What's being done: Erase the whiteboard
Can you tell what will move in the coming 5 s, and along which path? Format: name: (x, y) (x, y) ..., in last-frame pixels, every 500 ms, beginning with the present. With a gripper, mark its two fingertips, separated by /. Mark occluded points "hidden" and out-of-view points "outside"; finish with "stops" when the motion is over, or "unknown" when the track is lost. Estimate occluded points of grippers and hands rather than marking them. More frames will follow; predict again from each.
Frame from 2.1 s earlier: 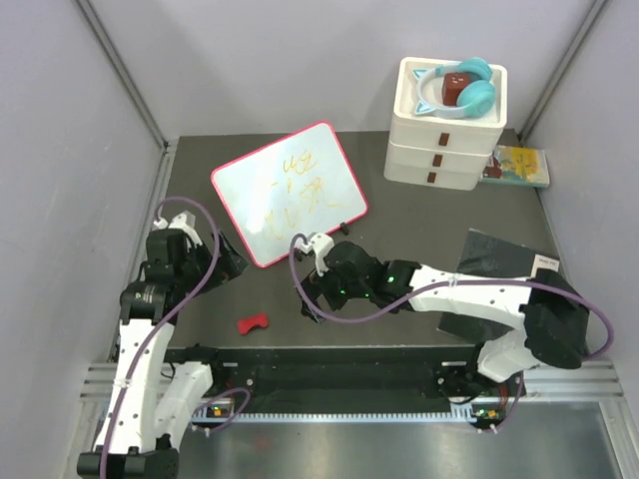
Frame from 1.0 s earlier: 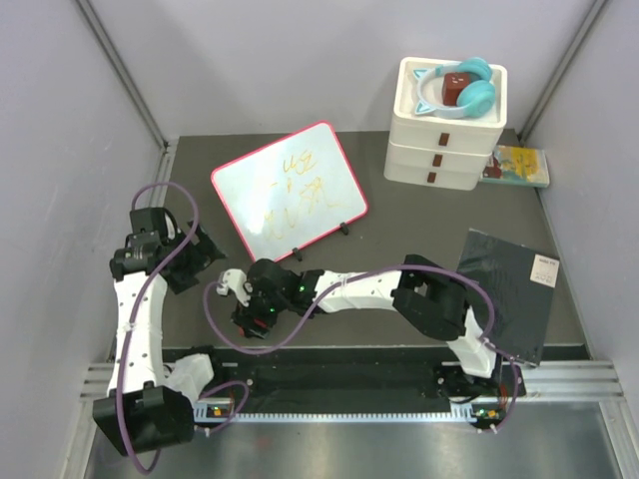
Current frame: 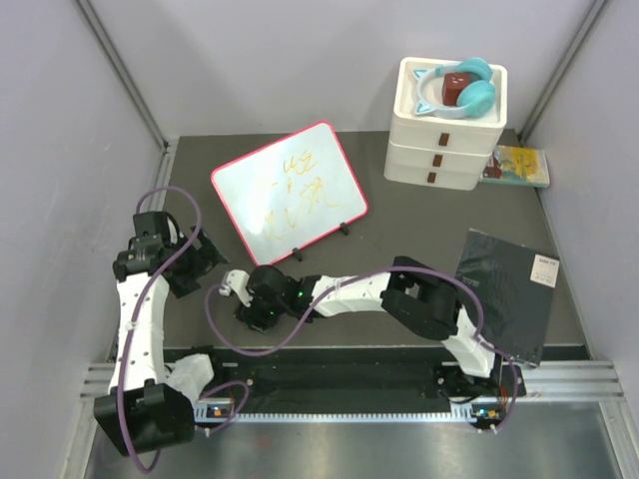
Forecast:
red eraser: (253, 321) (254, 321) (247, 315) (249, 315) (291, 292) (314, 247) (312, 247) (301, 241) (295, 225) (300, 222) (301, 218)
robot's left gripper: (199, 284)/(226, 261) (199, 287)/(226, 264) (199, 287)/(226, 264) (203, 281)/(229, 257) (217, 259)/(236, 238) (231, 264)/(244, 244) (245, 266)/(253, 248) (251, 250)/(256, 240) (259, 244)/(260, 242) (262, 237)/(262, 237) (276, 235)/(276, 235)
robot's right gripper: (250, 326)/(255, 311) (257, 326)/(263, 308) (246, 323)/(249, 311) (250, 321)/(252, 313) (293, 299)/(297, 292) (317, 251)/(322, 246) (311, 251)/(316, 247) (301, 240)/(306, 237) (296, 224)/(301, 221) (299, 221)/(305, 219) (300, 218)/(305, 216)

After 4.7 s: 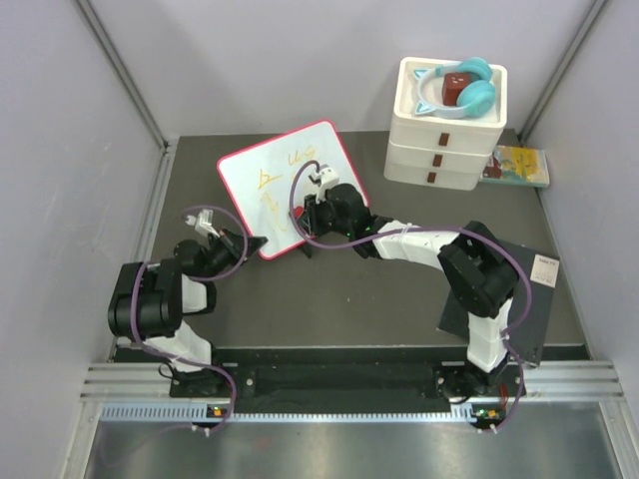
robot's left gripper: (264, 238)/(264, 237) (276, 241)/(276, 241) (276, 246)/(276, 245) (285, 246)/(286, 246) (294, 253)/(294, 253) stops
robot's right gripper: (299, 219)/(304, 216) (300, 218)/(305, 216) (301, 216)/(307, 213) (301, 215)/(307, 213) (301, 216)/(307, 213) (303, 220)/(308, 217) (295, 224)/(300, 221) (284, 227)/(290, 224) (308, 216)/(314, 215) (290, 236)/(296, 235) (313, 224)/(318, 225)

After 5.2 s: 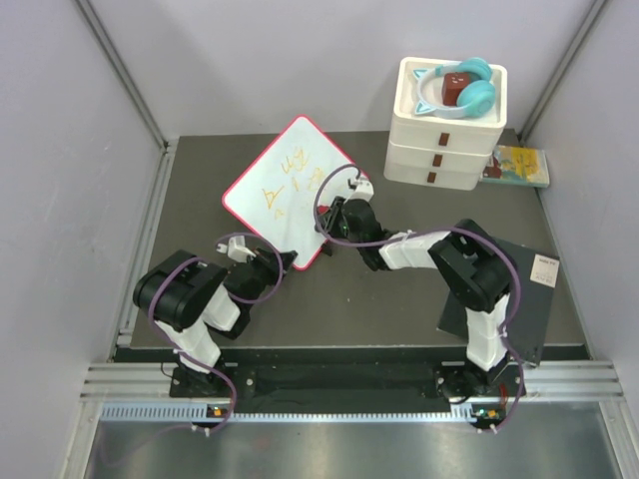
red eraser: (323, 218) (298, 199) (257, 206) (280, 187) (298, 186) (272, 211) (277, 213) (325, 193) (345, 191) (313, 205) (275, 221)
robot's right gripper: (322, 217)/(328, 218) (296, 200)/(302, 199) (250, 209)/(255, 207) (289, 184)/(294, 183) (297, 188)/(302, 187) (270, 213)/(276, 211) (270, 216)/(276, 214) (330, 193)/(334, 194) (344, 189)/(349, 191) (321, 193)/(326, 194) (261, 226)/(265, 225)

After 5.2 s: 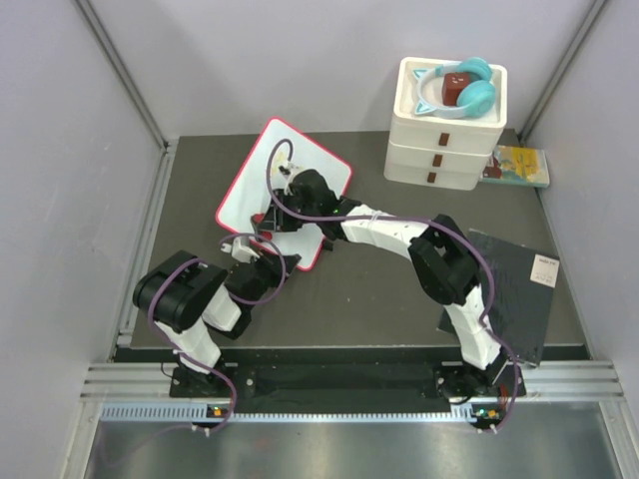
red eraser: (262, 227) (291, 202) (319, 179) (306, 174) (290, 174) (315, 174) (294, 180) (285, 178) (313, 175) (318, 174) (282, 171)
robot's right gripper: (259, 228)/(264, 228) (296, 200)/(301, 201) (316, 179)/(321, 180) (309, 174)/(314, 174) (273, 175)/(278, 176) (323, 176)/(327, 178) (290, 180)/(294, 180) (279, 180)/(284, 180) (325, 173)/(329, 174) (324, 174)/(328, 175) (271, 176)/(276, 176)

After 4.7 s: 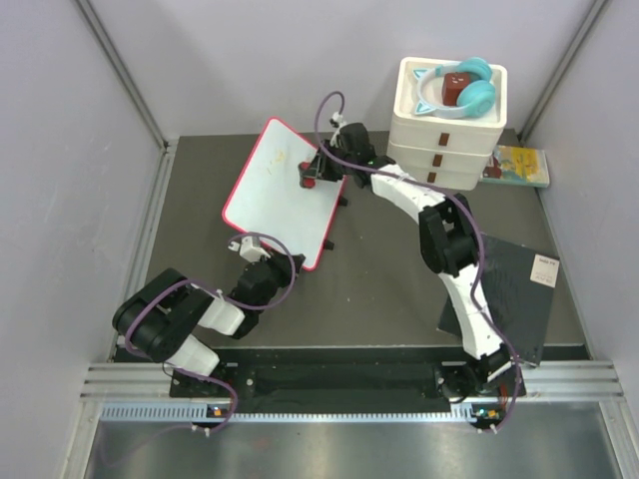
red eraser: (307, 175) (265, 169) (284, 150) (291, 144) (264, 150) (281, 139) (287, 149) (282, 171) (330, 171) (326, 169) (321, 174)
robot's right gripper: (303, 175)/(307, 176) (262, 169)/(266, 170) (279, 150)/(283, 152) (293, 143)/(297, 146) (255, 151)/(259, 153) (279, 138)/(283, 141) (294, 146)/(297, 149) (281, 170)/(285, 172) (329, 173)/(332, 176) (326, 170)/(329, 173) (318, 174)/(321, 176)

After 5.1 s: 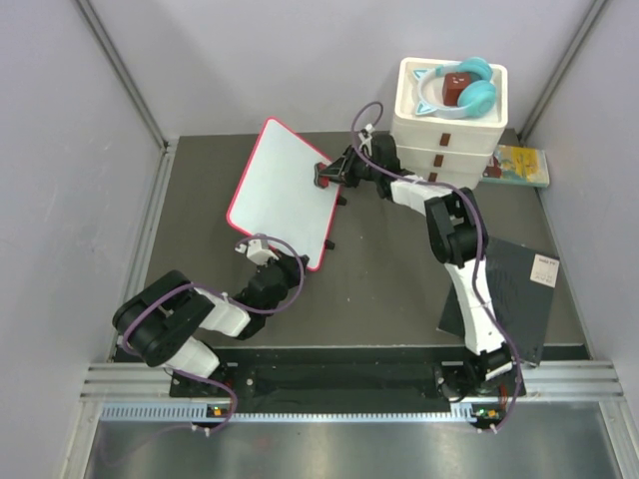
red eraser: (321, 175) (328, 203) (316, 214) (307, 224) (316, 232) (318, 232) (324, 222) (342, 218) (357, 236) (356, 242) (355, 242)
robot's right gripper: (319, 177)/(321, 179) (326, 204)/(329, 206) (319, 211)/(322, 212) (306, 226)/(308, 227) (318, 233)/(320, 235) (318, 233)/(321, 235) (322, 225)/(325, 227) (340, 211)/(343, 213) (358, 235)/(362, 237) (353, 238)/(366, 242) (357, 242)/(370, 246)

